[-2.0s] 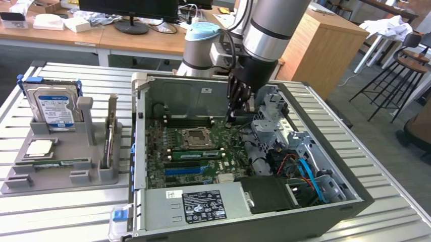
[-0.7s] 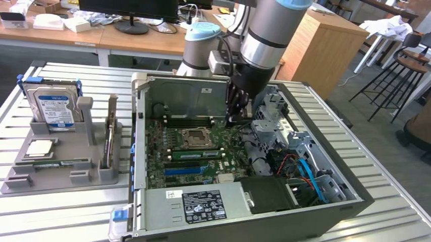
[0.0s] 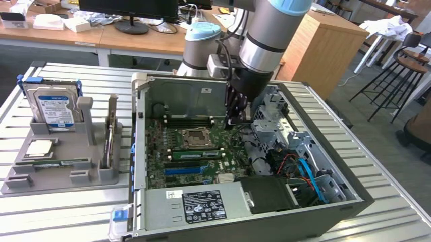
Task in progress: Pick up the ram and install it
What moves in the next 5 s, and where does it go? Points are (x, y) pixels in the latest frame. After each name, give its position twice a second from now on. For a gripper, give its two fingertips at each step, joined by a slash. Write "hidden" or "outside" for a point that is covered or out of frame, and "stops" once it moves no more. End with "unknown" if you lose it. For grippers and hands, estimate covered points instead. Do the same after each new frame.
gripper: (227, 128)/(227, 128) (226, 130)/(226, 130) (225, 132)/(225, 132) (225, 134)/(225, 134) (224, 136)/(224, 136) (223, 138)/(223, 138) (223, 139)/(223, 139) stops

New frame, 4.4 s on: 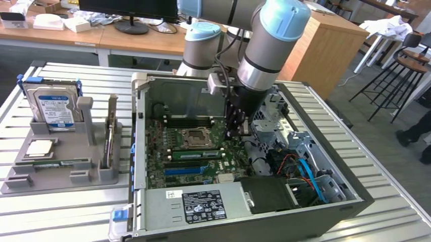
gripper: (226, 139)/(226, 139) (226, 141)/(226, 141) (225, 143)/(225, 143) (224, 144)/(224, 144) (224, 145)/(224, 145) stops

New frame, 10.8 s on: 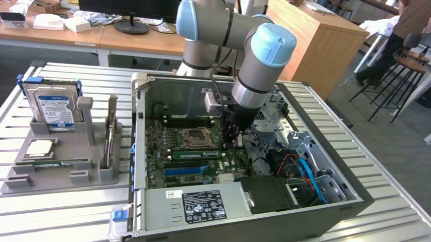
gripper: (223, 150)/(223, 150) (222, 151)/(222, 151) (222, 151)/(222, 151) (222, 151)/(222, 151) (223, 151)/(223, 151) (223, 149)/(223, 149) (224, 147)/(224, 147) (224, 147)/(224, 147) (218, 147)/(218, 147) (212, 147)/(212, 147) (207, 147)/(207, 147)

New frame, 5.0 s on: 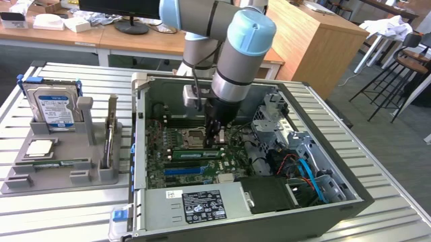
gripper: (207, 147)/(207, 147) (202, 147)/(202, 147) (197, 147)/(197, 147) (192, 148)/(192, 148) (189, 148)/(189, 148) stops

